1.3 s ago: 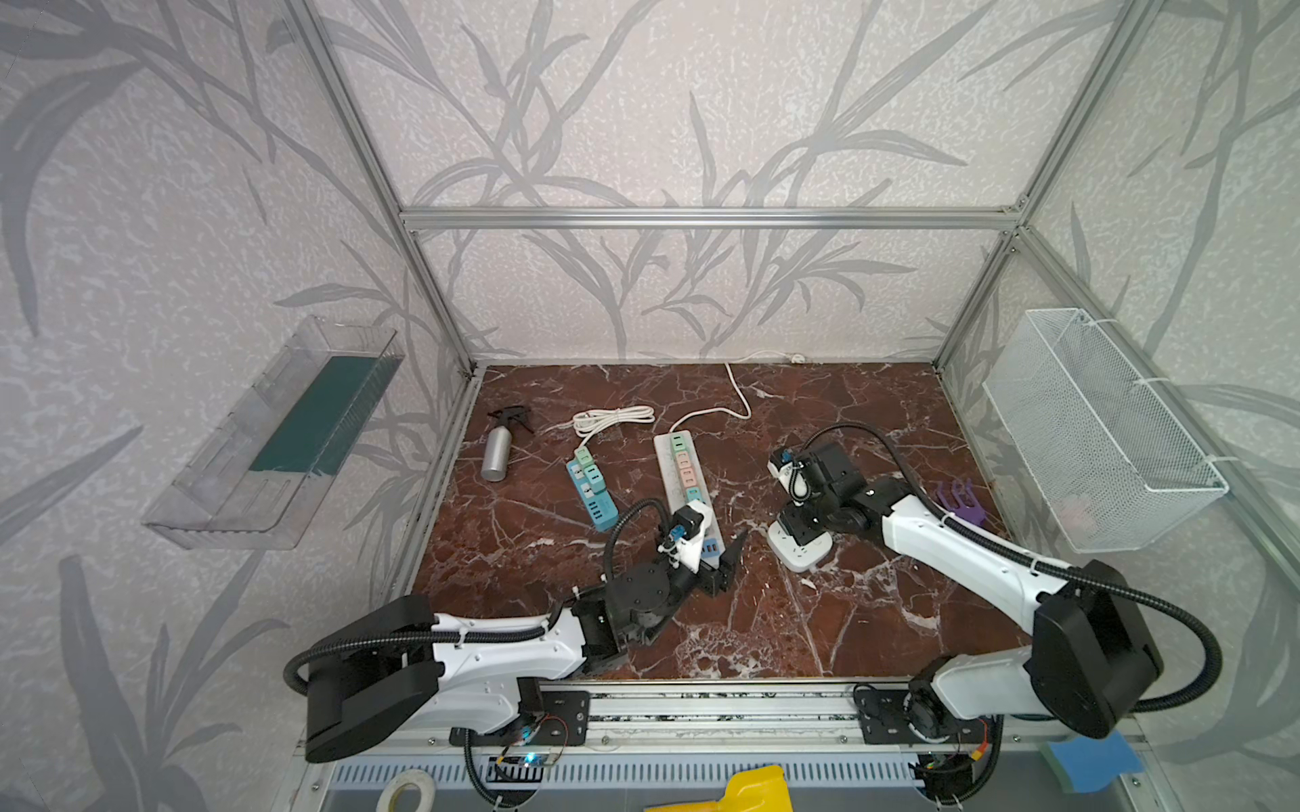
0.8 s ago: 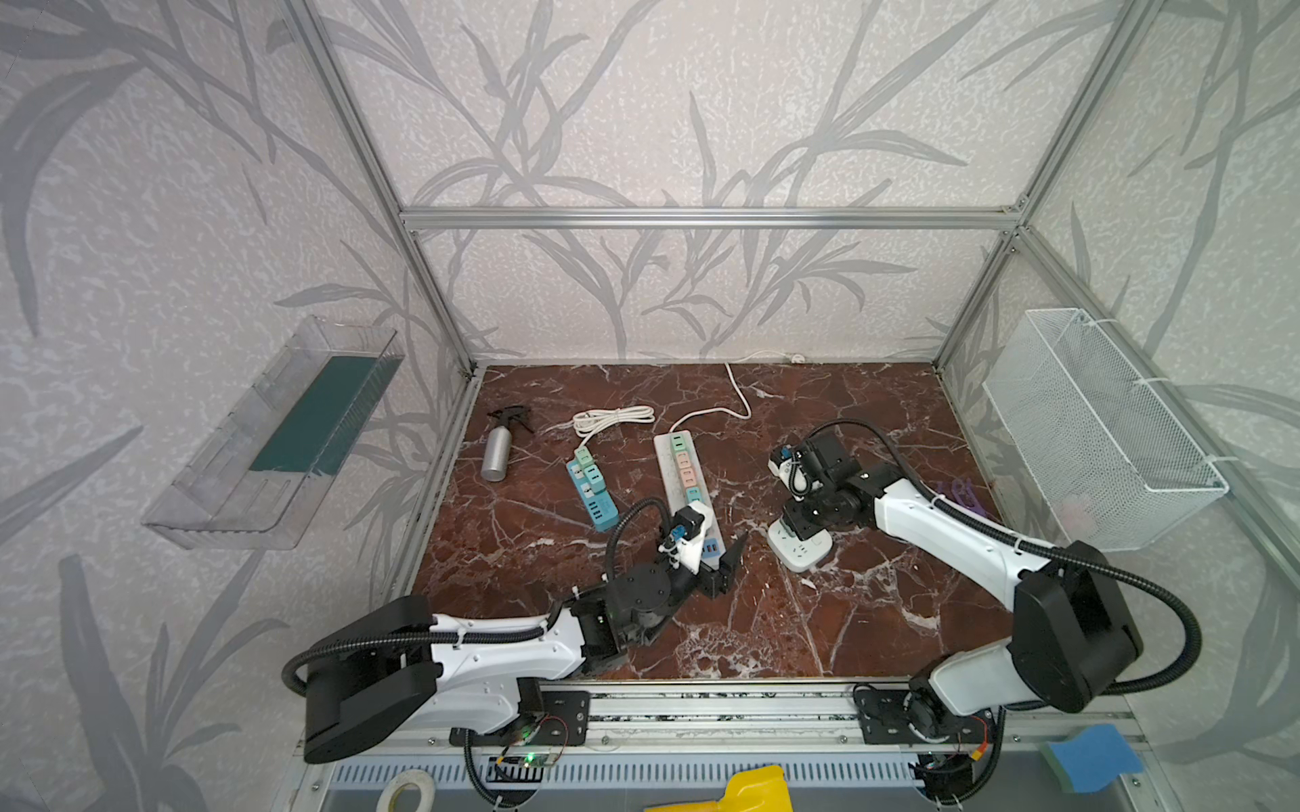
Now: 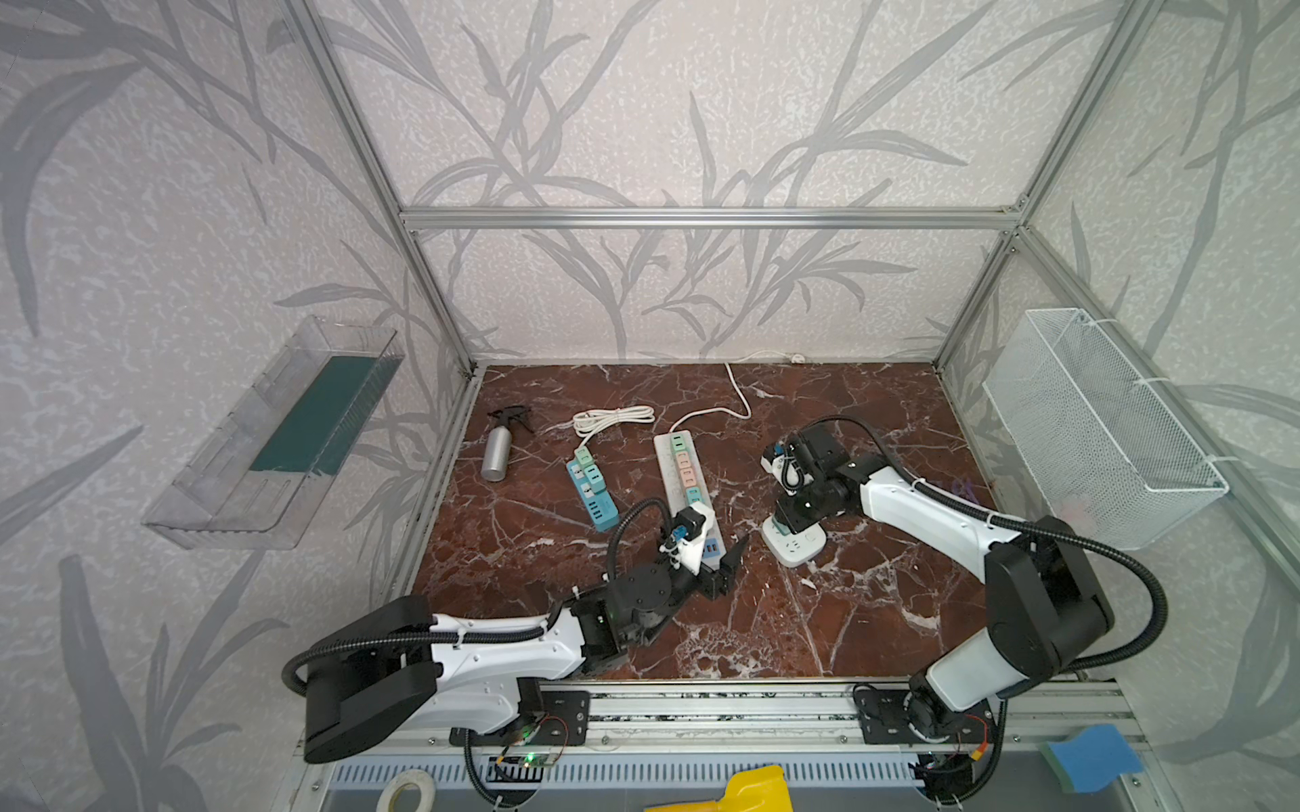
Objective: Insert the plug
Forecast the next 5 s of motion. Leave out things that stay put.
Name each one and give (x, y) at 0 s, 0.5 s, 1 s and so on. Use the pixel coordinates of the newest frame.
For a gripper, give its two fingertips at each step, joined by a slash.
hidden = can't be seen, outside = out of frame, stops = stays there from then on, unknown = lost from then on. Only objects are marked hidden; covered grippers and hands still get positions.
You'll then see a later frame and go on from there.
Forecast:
white square socket block: (792, 538) (783, 517) (782, 491) stops
left gripper: (703, 528)/(747, 534) (701, 526)/(744, 532) (666, 512)/(713, 515) (626, 499)/(680, 499) (589, 490)/(651, 489) (545, 480)/(612, 474) (499, 500)/(566, 485) (498, 490)/(563, 476) (496, 481)/(560, 467) stops
right gripper: (790, 528)/(778, 512) (775, 509)/(767, 491) (772, 482)/(768, 464) (775, 475)/(771, 457) (780, 466)/(776, 447) (782, 466)/(780, 446) (796, 484)/(795, 462) (813, 497)/(819, 476) (831, 510)/(844, 491) (838, 510)/(855, 492) (836, 499)/(853, 481)

